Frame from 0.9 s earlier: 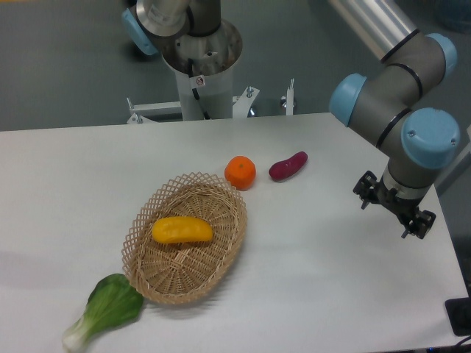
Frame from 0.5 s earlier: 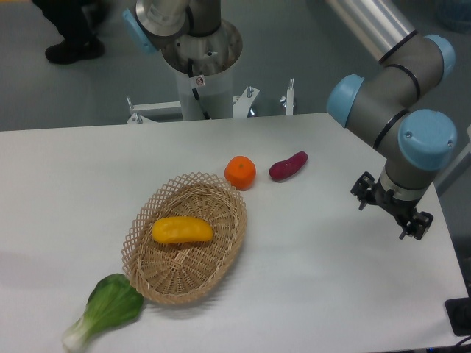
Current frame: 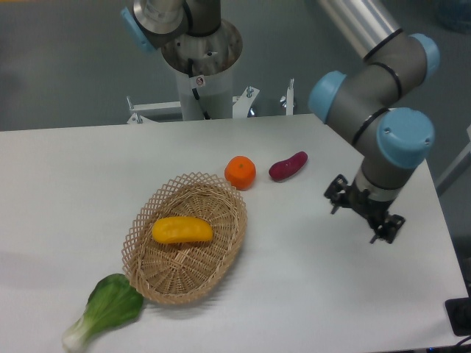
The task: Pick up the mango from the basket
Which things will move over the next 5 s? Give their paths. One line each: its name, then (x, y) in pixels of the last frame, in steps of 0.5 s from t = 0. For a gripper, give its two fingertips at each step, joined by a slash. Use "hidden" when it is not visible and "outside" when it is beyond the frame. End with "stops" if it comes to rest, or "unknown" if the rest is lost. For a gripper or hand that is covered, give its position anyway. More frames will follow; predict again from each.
yellow mango: (182, 230) (182, 230) (182, 230) (182, 230) (182, 230) (182, 230) (187, 229) (220, 227) (280, 222) (347, 209) (378, 207)
gripper: (377, 238)/(340, 211) (304, 255)/(273, 224) (237, 246)/(212, 216) (202, 245)/(182, 214) (191, 241)/(173, 210) (188, 242)/(171, 212) (186, 236)/(179, 225) (223, 233)/(213, 222) (288, 228)/(273, 217) (364, 211)/(347, 201) (396, 212)/(379, 202)

